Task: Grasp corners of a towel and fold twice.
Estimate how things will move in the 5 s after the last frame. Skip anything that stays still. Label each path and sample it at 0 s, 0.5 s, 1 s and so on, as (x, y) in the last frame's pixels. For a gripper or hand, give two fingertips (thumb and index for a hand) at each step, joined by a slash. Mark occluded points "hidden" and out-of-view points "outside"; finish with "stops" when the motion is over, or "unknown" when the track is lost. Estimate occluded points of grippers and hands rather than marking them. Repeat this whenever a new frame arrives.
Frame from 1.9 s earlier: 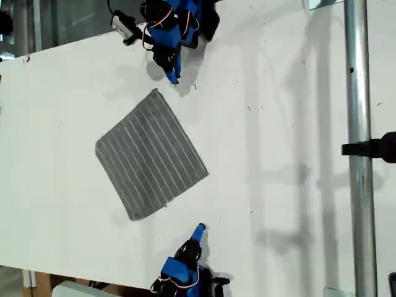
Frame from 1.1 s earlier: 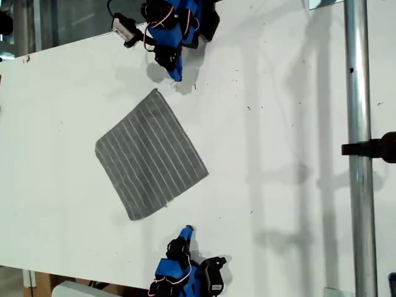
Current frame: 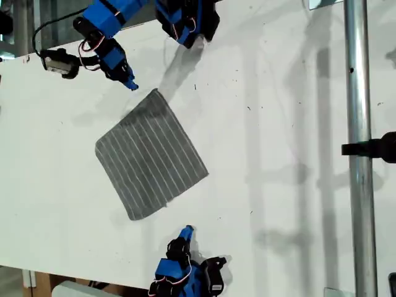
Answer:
robot's left gripper: (191, 228)/(191, 227) (192, 228)/(192, 227) (193, 228)/(193, 228) (191, 227)/(191, 226) (162, 211)/(162, 211) (160, 181)/(165, 172) (176, 172)/(188, 159) (181, 158)/(188, 149) (194, 162)/(201, 152) (190, 171)/(191, 170) (192, 179)/(193, 178)
robot's right gripper: (133, 81)/(133, 76) (135, 89)/(130, 70) (152, 93)/(147, 77) (152, 95)/(152, 95) (152, 96)/(152, 96) (153, 96)/(153, 96) (153, 97)/(153, 96) (153, 97)/(153, 96) (153, 97)/(153, 96) (153, 97)/(153, 97) (158, 100)/(157, 100)

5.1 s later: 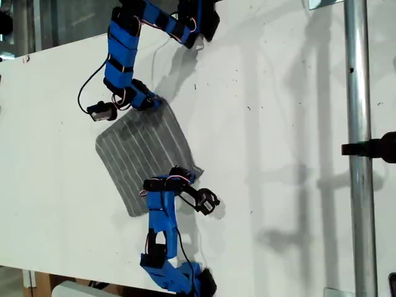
gray striped towel: (147, 157) (151, 157) (152, 157) (148, 157) (147, 159) (151, 165) (155, 171) (159, 176) (154, 175) (157, 177) (154, 180)
robot's left gripper: (192, 180)/(193, 179) (190, 183)/(196, 172) (189, 177)/(198, 161) (193, 181)/(196, 177) (194, 184)/(195, 183) (216, 195)/(216, 194) (189, 201)/(189, 200) (152, 214)/(152, 213) (158, 224)/(158, 223) (168, 222)/(168, 221) (149, 235)/(149, 234)
robot's right gripper: (157, 101)/(157, 101) (156, 102)/(156, 102) (156, 102)/(156, 102) (156, 102)/(156, 102) (157, 103)/(156, 103) (186, 102)/(186, 102) (162, 119)/(162, 119) (123, 141)/(123, 141) (120, 133)/(120, 133) (130, 137)/(130, 137) (122, 141)/(122, 141)

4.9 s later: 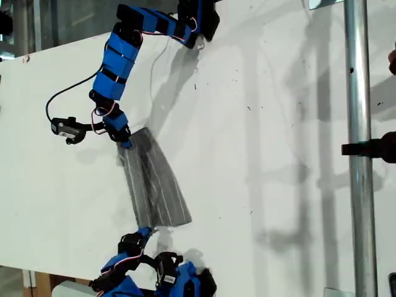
gray striped towel: (153, 180) (155, 181) (155, 180) (155, 179) (156, 179) (156, 179) (157, 181) (164, 149) (178, 117) (181, 129) (179, 139)
human hand: (394, 70)/(390, 56) (391, 65)/(385, 46) (389, 69)/(380, 58) (392, 69)/(378, 59) (393, 59)/(375, 52) (382, 83)/(373, 58) (384, 113)/(380, 103) outside outside outside outside
robot's left gripper: (151, 233)/(151, 232) (160, 234)/(160, 233) (178, 227)/(178, 226) (187, 220)/(188, 212) (179, 238)/(178, 220) (184, 234)/(184, 234) (193, 232)/(193, 231) (193, 232)/(193, 231) (195, 231)/(195, 231) (196, 230)/(196, 230) (199, 229)/(199, 228)
robot's right gripper: (122, 141)/(122, 141) (121, 137)/(121, 136) (130, 124)/(130, 124) (134, 124)/(134, 122) (135, 123)/(133, 114) (118, 128)/(117, 116) (137, 147)/(135, 135) (148, 132)/(147, 131) (161, 79)/(161, 78) (168, 124)/(168, 124) (142, 155)/(143, 151)

